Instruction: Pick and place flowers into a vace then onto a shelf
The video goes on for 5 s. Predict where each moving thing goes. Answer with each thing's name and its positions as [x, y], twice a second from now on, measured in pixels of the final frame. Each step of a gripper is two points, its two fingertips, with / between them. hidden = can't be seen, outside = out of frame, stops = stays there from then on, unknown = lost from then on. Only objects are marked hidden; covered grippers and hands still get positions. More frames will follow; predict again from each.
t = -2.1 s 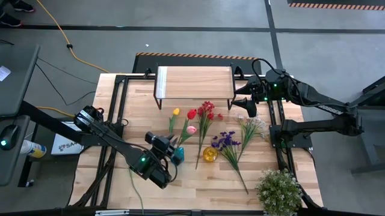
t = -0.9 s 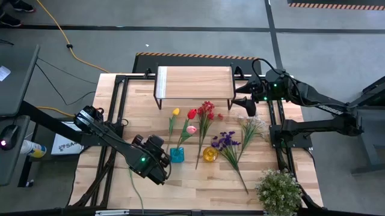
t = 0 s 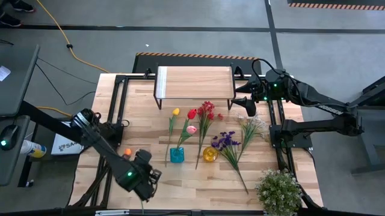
robot's left gripper: [145, 164]/[149, 166] [141, 174]/[145, 175] [139, 176]/[143, 178] [133, 183]/[137, 183] [131, 186]/[135, 186] [128, 182]/[133, 182] [132, 181]/[136, 181] [131, 179]/[135, 179] [130, 177]/[135, 177] stops

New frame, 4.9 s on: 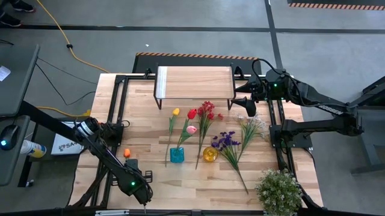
orange tulip: [133, 178] [134, 176] [138, 172] [145, 162] [151, 156] [159, 151] [167, 146] [171, 142] [168, 138] [169, 135] [171, 131]
robot's left gripper: [132, 176]/[137, 175] [136, 174]/[136, 174] [141, 167]/[141, 167] [140, 160]/[140, 160] [153, 158]/[153, 158] [165, 162]/[165, 162] [173, 152]/[173, 152] [171, 142]/[171, 142] [166, 134]/[166, 134] [169, 132]/[169, 132] [174, 129]/[174, 129]

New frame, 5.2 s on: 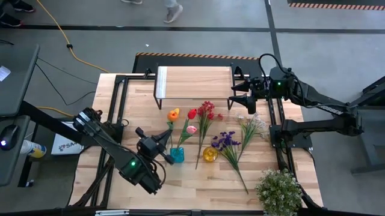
orange tulip: [171, 129] [170, 128] [171, 128] [173, 129] [174, 131] [175, 133] [176, 136] [175, 137] [173, 137] stops
red tulip: [185, 131] [185, 131] [185, 131] [185, 131] [185, 131] [185, 131] [184, 131] [180, 130] [176, 130] [176, 131] [177, 133]
robot's left gripper: [172, 129]/[172, 129] [171, 129]/[171, 129] [173, 127]/[173, 127] [175, 129]/[175, 129] [176, 132]/[176, 132] [176, 136]/[176, 136] [174, 138]/[175, 139] [173, 139]/[174, 139] stops

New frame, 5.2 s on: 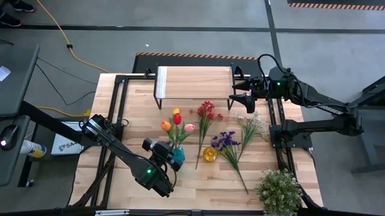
robot's left gripper: [171, 141]/[175, 143] [165, 146]/[173, 152] [159, 156]/[167, 162] [152, 161]/[159, 168] [151, 161]/[159, 168] [147, 150]/[155, 154] [141, 133]/[150, 136] [137, 120]/[145, 122] [149, 119]/[156, 122] [160, 120]/[165, 123] [166, 122]/[171, 125]
robot's right gripper: [229, 96]/[231, 87] [229, 96]/[231, 87] [229, 96]/[232, 87] [229, 96]/[232, 87] [229, 96]/[232, 87] [229, 96]/[232, 87] [229, 96]/[232, 87] [229, 91]/[232, 82] [228, 87]/[232, 78] stops

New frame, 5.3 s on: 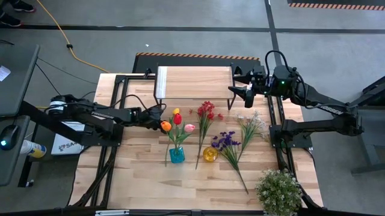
yellow tulip: [171, 132] [171, 132] [171, 132] [171, 132] [171, 132] [171, 132] [170, 132] [165, 131] [147, 141] [142, 137] [139, 135]
robot's left gripper: [167, 124]/[172, 126] [167, 123]/[172, 125] [169, 123]/[174, 125] [168, 125]/[173, 127] [170, 128]/[175, 131] [169, 128]/[175, 131] [165, 129]/[167, 130] [162, 132]/[163, 133] [146, 138]/[147, 139] [140, 138]/[140, 138] [144, 130]/[144, 130]

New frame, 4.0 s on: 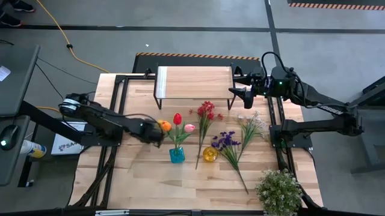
yellow tulip: [147, 141] [142, 137] [139, 135] [140, 134] [142, 133] [151, 136] [163, 147] [172, 154] [177, 154] [176, 153] [176, 148]
robot's left gripper: [146, 138]/[147, 139] [140, 138]/[140, 138] [144, 130]/[144, 130] [143, 127]/[143, 128] [145, 133]/[145, 133] [151, 138]/[152, 139] [168, 148]/[168, 149] [181, 153]/[182, 154] [179, 149]/[179, 150] [177, 149]/[178, 150] [179, 146]/[180, 147]

